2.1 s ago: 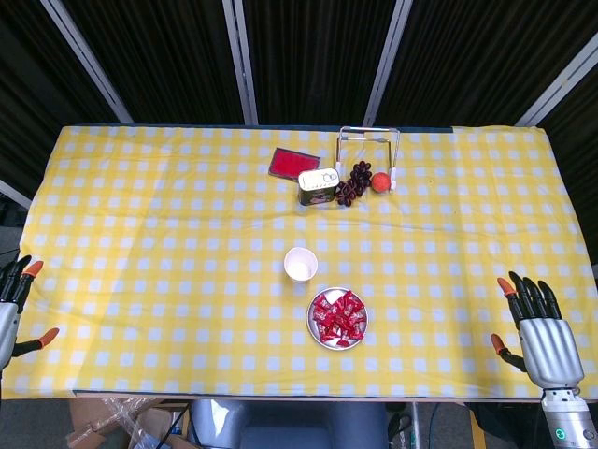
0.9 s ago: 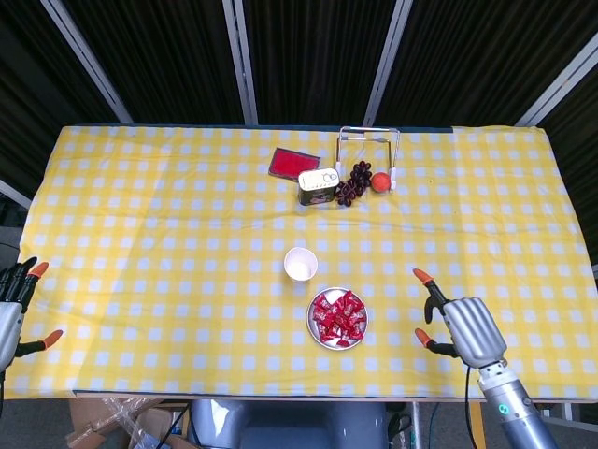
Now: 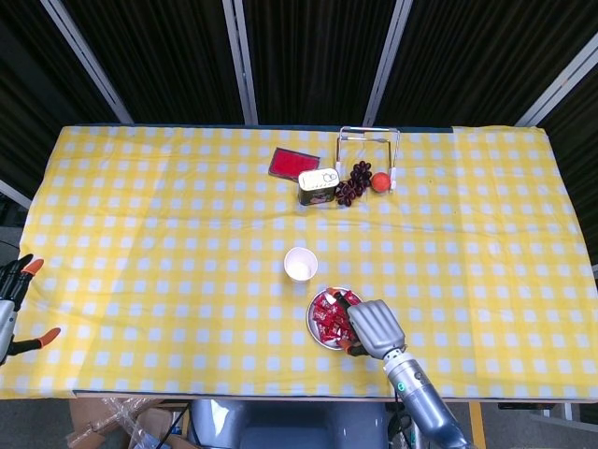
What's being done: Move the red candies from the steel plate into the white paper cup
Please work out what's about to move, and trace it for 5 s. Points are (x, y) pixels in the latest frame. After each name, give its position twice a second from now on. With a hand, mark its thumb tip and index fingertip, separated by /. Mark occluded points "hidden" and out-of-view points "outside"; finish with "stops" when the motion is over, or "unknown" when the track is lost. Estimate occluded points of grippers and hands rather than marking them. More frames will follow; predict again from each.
red wrapped candy: (320, 315) (320, 315) (320, 316) (319, 317) (311, 317) (288, 322) stops
red wrapped candy: (334, 323) (334, 323) (334, 323) (333, 323) (328, 321) (319, 316) (319, 309) (311, 284) (301, 265) (301, 268) (304, 276)
red wrapped candy: (353, 305) (353, 304) (353, 304) (353, 304) (351, 302) hidden hidden hidden (340, 307) stops
right robot hand: (339, 342)/(328, 290) (336, 344)/(329, 298) (338, 343)/(331, 301) (338, 340)/(332, 306) (331, 331)/(327, 308) (322, 320)/(319, 310) (323, 313)/(320, 303) (316, 291)/(312, 279) (304, 269)/(302, 261) (302, 268)/(299, 255) (306, 275)/(298, 245)

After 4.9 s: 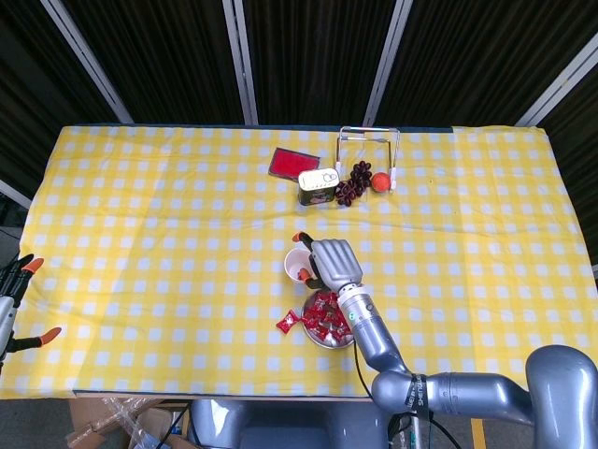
red wrapped candy: (329, 320) (329, 320) (329, 320) (329, 320) (329, 320) (329, 322) (329, 327) (324, 323) (319, 317) (322, 306) (313, 287)
red wrapped candy: (333, 303) (333, 303) (333, 303) (333, 303) (333, 303) (333, 312) (334, 322) (329, 319) (323, 310) (325, 299) (317, 279)
red wrapped candy: (337, 296) (337, 296) (337, 296) (337, 296) (338, 299) (340, 312) (339, 323) (335, 320) (330, 313) (331, 300) (325, 279)
right robot hand: (302, 269)/(293, 239) (324, 299)/(314, 263) (340, 327)/(333, 277) (346, 334)/(337, 286) (343, 335)/(335, 290) (341, 336)/(335, 302) (338, 335)/(335, 315) (331, 332)/(330, 313) (325, 325)/(325, 307) (327, 312)/(327, 293) (320, 291)/(320, 274)

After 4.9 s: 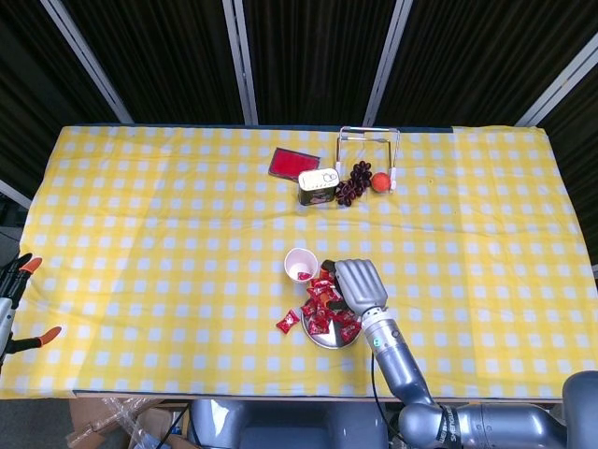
red wrapped candy: (316, 291) (301, 271) (294, 266) (292, 268) (296, 265) (299, 269) stops
red wrapped candy: (320, 283) (306, 263) (299, 256) (296, 258) (297, 254) (294, 257) (299, 261) (298, 266) (293, 266) stops
red wrapped candy: (328, 283) (313, 259) (306, 254) (304, 254) (305, 253) (303, 253) (308, 251) (306, 260) (304, 267) stops
right robot hand: (322, 296)/(323, 278) (308, 274)/(309, 256) (301, 268)/(303, 251) (298, 269)/(300, 253) (304, 263)/(301, 250) (303, 264)/(299, 251) (308, 262)/(303, 248) (305, 269)/(298, 255) (303, 275)/(294, 254) (311, 283)/(303, 260) (345, 327)/(336, 289)

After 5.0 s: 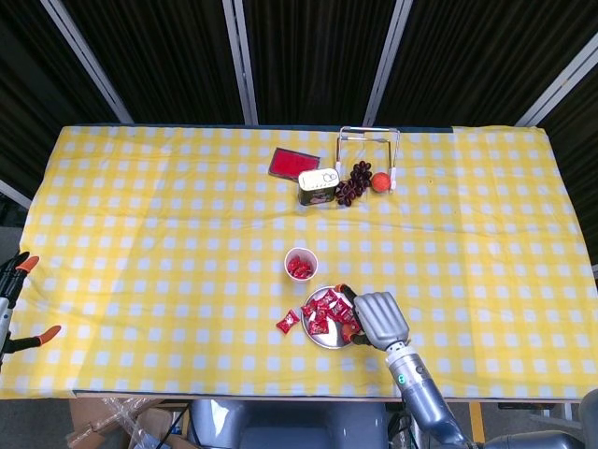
red wrapped candy: (337, 310) (337, 310) (337, 310) (336, 311) (336, 312) (341, 318) (345, 325) (346, 325) (341, 318) (325, 291) (314, 269)
right robot hand: (345, 327)/(336, 289) (356, 338)/(348, 300) (352, 343)/(346, 308) (347, 343)/(340, 308) (344, 340)/(338, 308) (345, 335)/(341, 313) (346, 331)/(342, 319) (343, 328)/(340, 323) (337, 320)/(334, 317) (323, 295)/(319, 289) (312, 274)/(308, 268)

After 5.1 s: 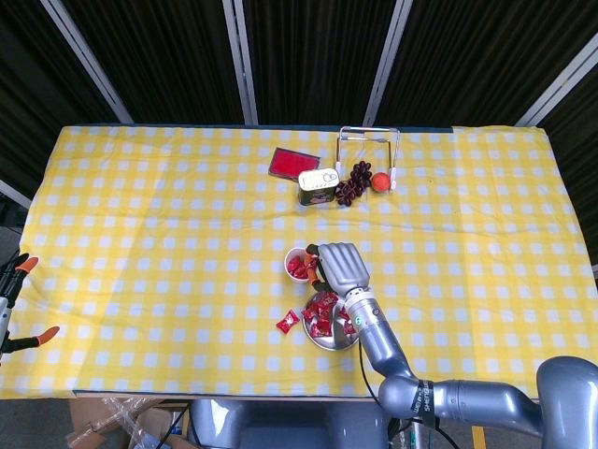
red wrapped candy: (354, 326) (354, 326) (354, 326) (354, 326) (354, 326) (353, 326) (349, 326) (347, 327) (344, 326) (338, 305) (317, 284)
right robot hand: (310, 270)/(306, 265) (308, 273)/(301, 251) (324, 295)/(317, 268) (344, 320)/(337, 290) (356, 337)/(352, 307) (356, 339)/(353, 312) (351, 336)/(346, 316) (350, 334)/(348, 320) (348, 331)/(346, 321) (341, 310)/(340, 301) (322, 290)/(320, 281)

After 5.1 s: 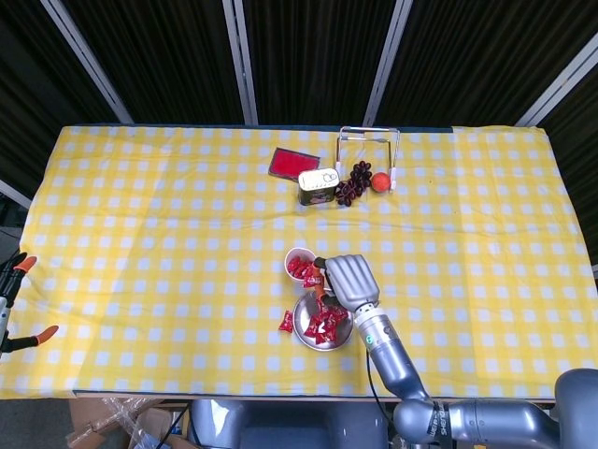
red wrapped candy: (312, 281) (301, 267) stops
red wrapped candy: (338, 311) (338, 311) (338, 311) (338, 311) (338, 312) (338, 316) (338, 317) (337, 316) (330, 297) (313, 275) (303, 269)
right robot hand: (318, 286)/(315, 277) (306, 271)/(303, 262) (311, 278)/(303, 259) (335, 322)/(326, 294) (338, 329)/(331, 304) (340, 330)/(334, 310) (338, 326)/(334, 314) (333, 321)/(331, 316) (325, 300)/(323, 296) (309, 277)/(306, 272) (298, 272)/(294, 265)

